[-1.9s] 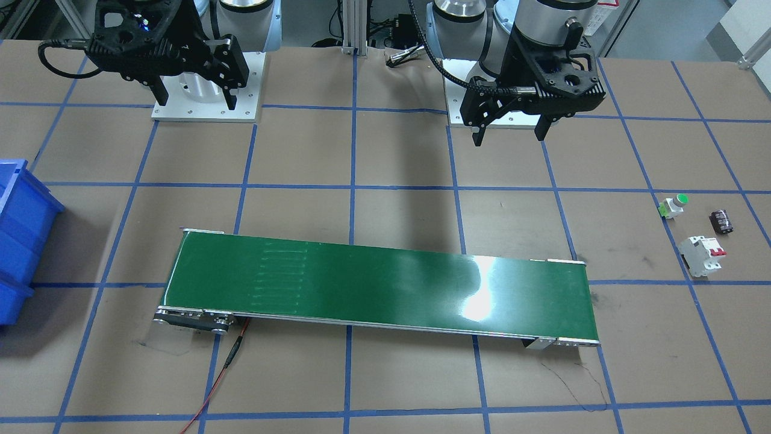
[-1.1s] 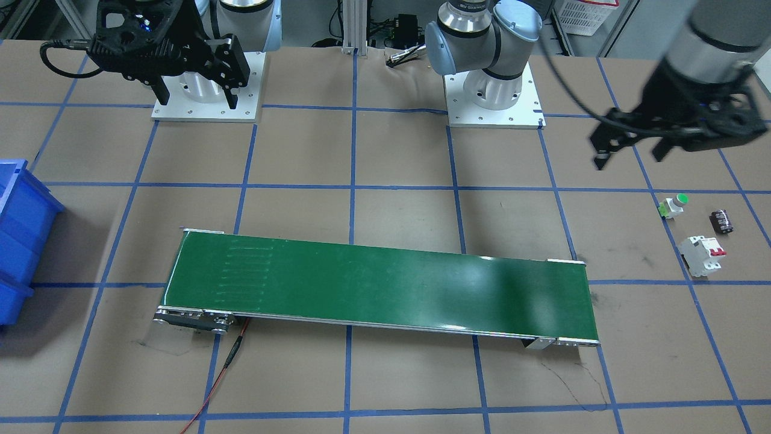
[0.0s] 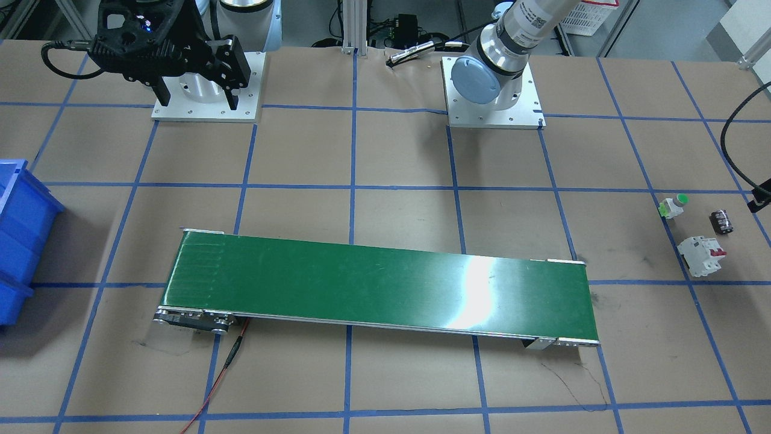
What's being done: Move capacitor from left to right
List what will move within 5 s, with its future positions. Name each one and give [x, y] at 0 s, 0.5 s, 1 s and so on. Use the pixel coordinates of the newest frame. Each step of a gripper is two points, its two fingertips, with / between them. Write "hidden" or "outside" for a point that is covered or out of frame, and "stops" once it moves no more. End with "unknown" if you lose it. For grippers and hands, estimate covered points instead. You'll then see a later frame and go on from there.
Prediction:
small black capacitor: [722, 222] [722, 222] [722, 222] [722, 222] [722, 222] [722, 221] [727, 214] [730, 215] [721, 240] [658, 266] [594, 292]
robot's left gripper: outside/[751, 210] outside/[733, 221] [759, 229]/[723, 228] [753, 229]/[717, 228] [737, 225]/[705, 224] [725, 226]/[710, 225] [719, 218]/[708, 218] [749, 205]/[736, 204] [724, 242]/[707, 240] [630, 277]/[612, 276] [605, 305]/[588, 302]

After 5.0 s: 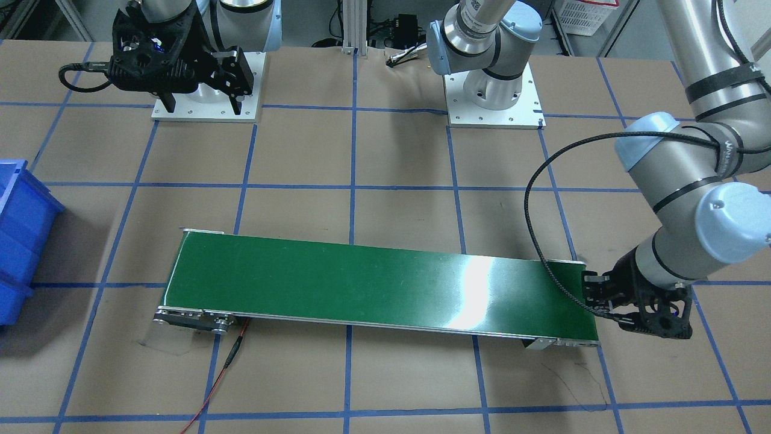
small black capacitor: [595, 292] [571, 298] [560, 296] [549, 295] [537, 294] [522, 294] [500, 292] [478, 291] [455, 289] [432, 287] [410, 285]
robot's left gripper: [606, 304]/[588, 301] [574, 310]/[557, 308] [567, 303]/[551, 303] [562, 297]/[546, 297] [566, 299]/[537, 299] [556, 284]/[511, 285] [544, 219]/[492, 223] [543, 178]/[487, 182] [546, 173]/[488, 177] [552, 167]/[492, 170] [548, 176]/[490, 179]
robot's right gripper: [237, 112]/[176, 109] [238, 118]/[177, 116] [238, 118]/[176, 116] [238, 118]/[177, 116] [238, 118]/[177, 116] [238, 118]/[177, 117] [242, 136]/[183, 134] [254, 191]/[198, 191] [260, 213]/[206, 212] stops

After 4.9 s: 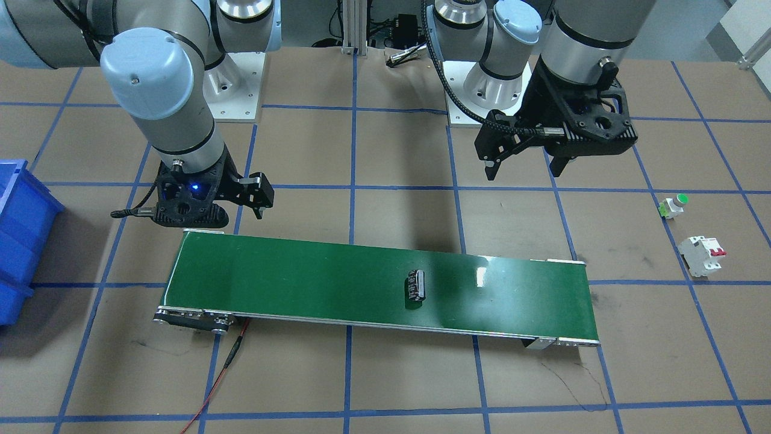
small black capacitor: [416, 286] [395, 284] [374, 282] [352, 280] [328, 278] [305, 277] [285, 277] [264, 276] [199, 276] [139, 276] hidden
robot's right gripper: [259, 213]/[206, 213] [259, 215]/[206, 214] [274, 246]/[223, 247] [281, 265]/[231, 267] [282, 269]/[232, 270] [291, 267]/[245, 265] [293, 270]/[248, 268] [283, 270]/[257, 270] [233, 275]/[216, 276] [69, 261]/[48, 264] outside

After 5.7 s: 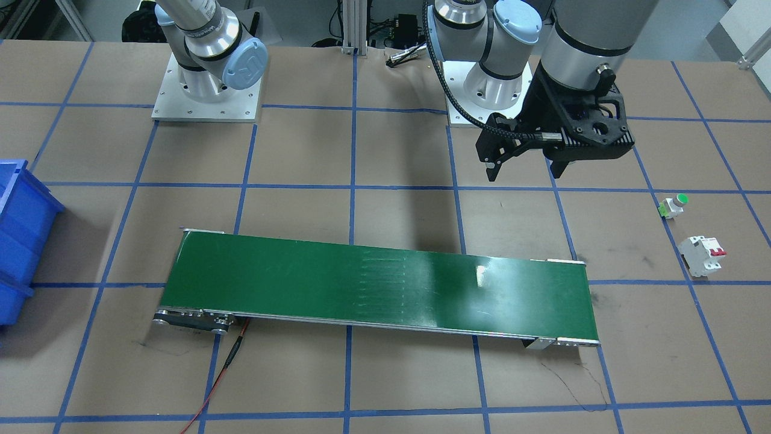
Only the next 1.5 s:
robot's right gripper: outside [18, 195]/outside [147, 159]/[82, 167] [212, 146]/[150, 150]

